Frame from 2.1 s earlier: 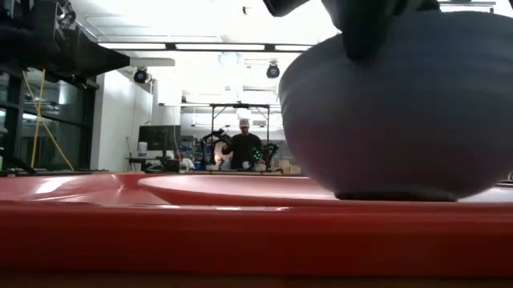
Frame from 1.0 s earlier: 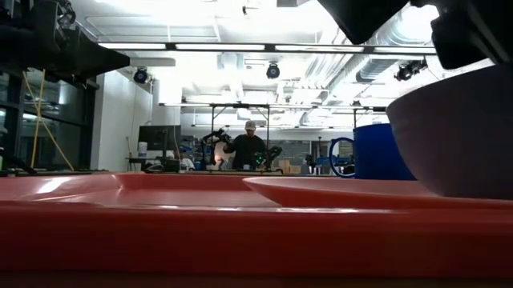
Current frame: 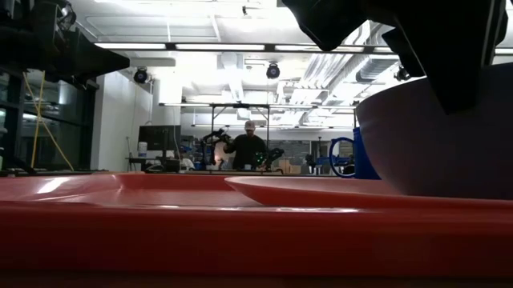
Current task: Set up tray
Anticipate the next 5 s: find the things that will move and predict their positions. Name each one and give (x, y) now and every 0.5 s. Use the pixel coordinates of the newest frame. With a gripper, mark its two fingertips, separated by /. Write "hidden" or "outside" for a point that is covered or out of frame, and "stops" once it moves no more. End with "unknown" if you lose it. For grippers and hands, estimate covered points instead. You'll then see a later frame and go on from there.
robot's left gripper: (129, 63)/(129, 61) (129, 63)/(129, 60) (129, 63)/(129, 60) (129, 63)/(129, 60) (130, 65)/(129, 62) (130, 65)/(129, 62) (128, 49)/(128, 46) (94, 7)/(95, 5) (87, 4)/(90, 3) outside (89, 16)/(88, 15)
robot's right gripper: (456, 118)/(456, 118) (469, 108)/(473, 120) (436, 39)/(450, 77) outside outside outside outside (422, 16)/(422, 16) (430, 28)/(430, 28) (437, 30)/(437, 30) (437, 31)/(437, 32)

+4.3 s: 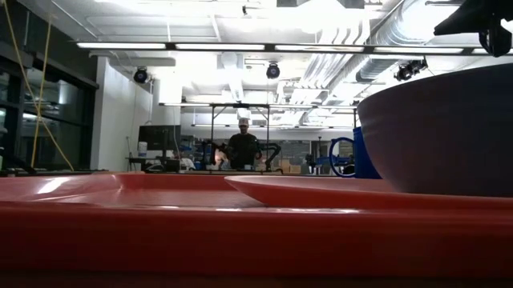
robot's left gripper: outside outside (60, 69)/(58, 68) (87, 117)/(89, 117) (90, 145)/(94, 145) (89, 154)/(93, 154) (91, 168)/(105, 168) (78, 166)/(103, 170) (60, 184)/(90, 185) (64, 188)/(91, 188) (74, 189)/(100, 186)

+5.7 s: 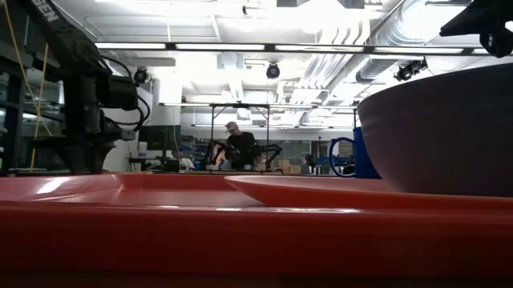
folded orange napkin: hidden (108, 174) (110, 172) (115, 163) (130, 140) (133, 123) (149, 86) (140, 101) (129, 150) (143, 174) (132, 186)
robot's left gripper: (82, 188)/(98, 187) (88, 190)/(89, 190) (102, 174)/(103, 173) (121, 148)/(122, 148) (135, 114)/(135, 113) (135, 93)/(136, 93) (148, 54)/(148, 53) (143, 61)/(143, 60) (150, 109)/(150, 108) (143, 154)/(143, 153) (112, 188)/(117, 182)

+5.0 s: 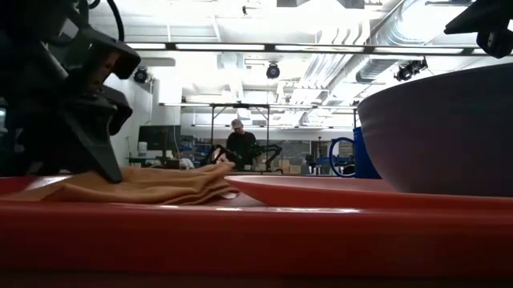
gray bowl: (475, 131) (475, 131) (475, 131) (475, 131) (475, 131) (475, 131) (475, 131) (475, 131) (475, 131) (467, 132) (454, 132)
red plate: (397, 194) (397, 194) (397, 194) (397, 194) (397, 194) (397, 194) (397, 194) (397, 194) (397, 194) (389, 192) (377, 191)
folded orange napkin: (132, 186) (119, 182) (117, 182) (126, 186) (136, 189) (138, 190) (138, 190) (138, 190) (138, 190) (148, 188) (145, 187)
red tray: (256, 222) (256, 222) (256, 222) (256, 222) (256, 222) (256, 222) (256, 222) (256, 222) (256, 222) (254, 220) (248, 217)
blue mug: (380, 154) (380, 154) (380, 154) (380, 154) (380, 154) (380, 154) (380, 154) (380, 154) (380, 154) (376, 154) (367, 155)
robot's left gripper: (112, 188)/(117, 182) (107, 173)/(116, 162) (100, 175)/(112, 160) (103, 181)/(135, 142) (120, 153)/(151, 113) (139, 140)/(152, 124) (161, 130)/(159, 126) (160, 158)/(157, 158) (178, 172)/(177, 172) (173, 193)/(173, 193) (153, 196)/(153, 197)
robot's right gripper: (445, 30)/(445, 30) (445, 29)/(445, 30) (445, 30)/(445, 30) (446, 29)/(446, 29) (446, 29)/(446, 29) (446, 29)/(446, 29) (445, 25)/(445, 25) (439, 20)/(439, 20) stops

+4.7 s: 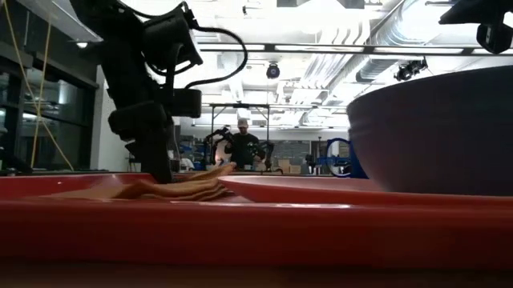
gray bowl: (464, 132) (448, 133) stops
red plate: (386, 192) (370, 190) stops
folded orange napkin: (152, 188) (140, 186) stops
blue mug: (375, 154) (362, 155) stops
robot's left gripper: (165, 195)/(165, 196) (152, 187)/(152, 187) (203, 136)/(203, 136) (215, 120)/(216, 120) (205, 97)/(206, 97) (206, 78)/(207, 77) (205, 74)/(205, 73) (199, 87)/(199, 86) (203, 94)/(203, 93) stops
robot's right gripper: (438, 20)/(438, 20) (438, 19)/(438, 20) (439, 19)/(439, 19) (428, 6)/(428, 6) outside (360, 18)/(360, 18) (327, 67)/(327, 67) (323, 111)/(323, 112) (308, 129)/(306, 130) (304, 160)/(301, 160) (304, 160)/(299, 162)

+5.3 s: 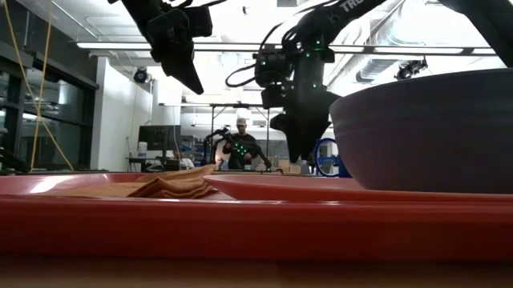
robot's left gripper: (202, 94)/(202, 93) (202, 94)/(202, 93) (201, 95)/(201, 94) (202, 94)/(202, 94) (201, 95)/(201, 94) (201, 95)/(201, 94) (197, 99)/(197, 99) (193, 107)/(193, 106) stops
robot's right gripper: (302, 162)/(293, 163) (320, 186)/(311, 185) (313, 186)/(304, 184) (304, 170)/(297, 169) (299, 165)/(292, 166) (292, 172)/(286, 171) (303, 181)/(298, 180) (310, 181)/(306, 181) (307, 180)/(303, 181) (305, 180)/(300, 181) (305, 187)/(300, 188)

